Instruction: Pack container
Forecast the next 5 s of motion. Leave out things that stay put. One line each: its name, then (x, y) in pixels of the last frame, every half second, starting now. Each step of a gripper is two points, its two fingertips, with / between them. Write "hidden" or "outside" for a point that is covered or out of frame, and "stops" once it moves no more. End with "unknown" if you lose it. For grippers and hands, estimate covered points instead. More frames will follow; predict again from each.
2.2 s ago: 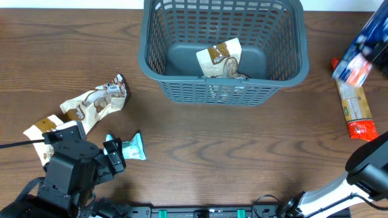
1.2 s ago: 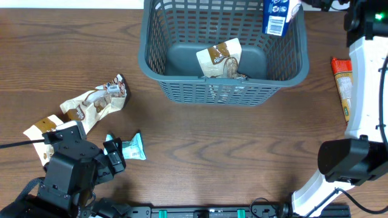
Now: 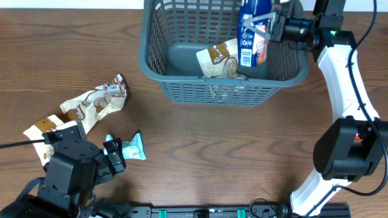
Kleenex tissue multipack: (254, 30) (261, 29) (256, 34) (249, 39) (246, 46) (233, 62) (230, 66) stops
robot's right gripper: (247, 24)/(249, 24) (254, 25)/(258, 24) (245, 37)/(249, 36) (248, 52)/(252, 49) (248, 59)/(251, 56) (238, 73)/(256, 50) (237, 64)/(257, 42) (274, 11)/outside (380, 2)/outside outside (383, 68)/outside

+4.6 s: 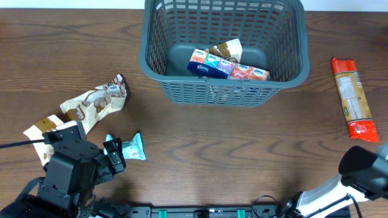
spaghetti packet with red ends: (354, 99) (354, 99) (354, 99) (354, 99) (354, 99) (354, 99) (354, 99) (354, 97) (352, 89) (363, 41) hidden
robot's right gripper: outside (380, 68)/outside (371, 67)/outside (354, 85)/(383, 84) (361, 96)/outside (346, 96)/(376, 95) (340, 102)/(368, 101) (341, 105)/(362, 105) (356, 99)/(356, 99) (351, 36)/(351, 37) outside

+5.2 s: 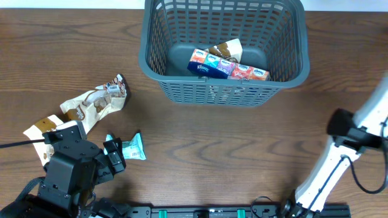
spaghetti packet with red ends: hidden (290, 1) (295, 1) (293, 1) hidden (266, 7) (255, 21) (244, 35) (234, 48) (230, 53) (229, 54)
robot's right gripper: outside outside outside outside outside outside (265, 21)/(266, 20) (245, 47)/(245, 46) (233, 64)/(244, 50) (229, 54)/(248, 34) outside

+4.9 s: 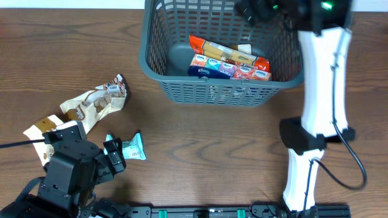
robot's left gripper: (79, 155)/(118, 144) (79, 157)/(117, 146) (78, 157)/(117, 146) (78, 157)/(117, 146) (79, 157)/(117, 146) (81, 146)/(119, 135) (78, 135)/(115, 123) (44, 116)/(79, 96) (29, 69)/(70, 50) (3, 121)/(35, 97) (9, 141)/(38, 117)
robot's right gripper: (245, 0)/outside outside outside outside outside stops

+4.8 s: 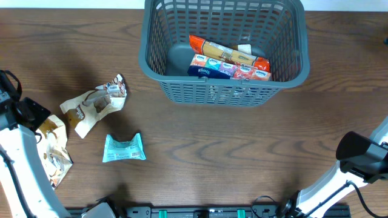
beige and brown snack pouch: (50, 150) (50, 150) (50, 150) (50, 150) (50, 150) (50, 150) (50, 149) (53, 146) (56, 139) (32, 102) (33, 68)
robot's left gripper: (4, 143)/(32, 115) (26, 136)/(57, 119) (27, 140)/(61, 129) (18, 148)/(51, 133) (22, 142)/(54, 127) (28, 147)/(60, 134) (39, 153)/(68, 140) (57, 150)/(63, 147) (59, 148)/(59, 147) (33, 95)/(33, 95) (27, 51)/(28, 51)

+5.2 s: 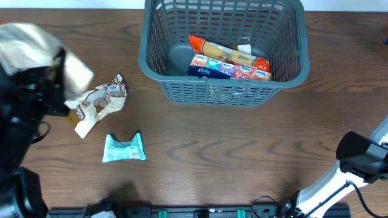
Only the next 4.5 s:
beige and brown snack pouch: (44, 59) (141, 25) (191, 26) (190, 31) (203, 25) (216, 25) (219, 34) (218, 42) (218, 48) (218, 48)
robot's left gripper: (61, 50)/(62, 50) (168, 9)/(168, 9) (201, 23)/(201, 23) (194, 32)/(194, 32) (211, 18)/(212, 18) (221, 26)/(222, 26) (220, 28)/(224, 31) (215, 26)/(226, 31) outside/(187, 0) (64, 45)/(112, 52)

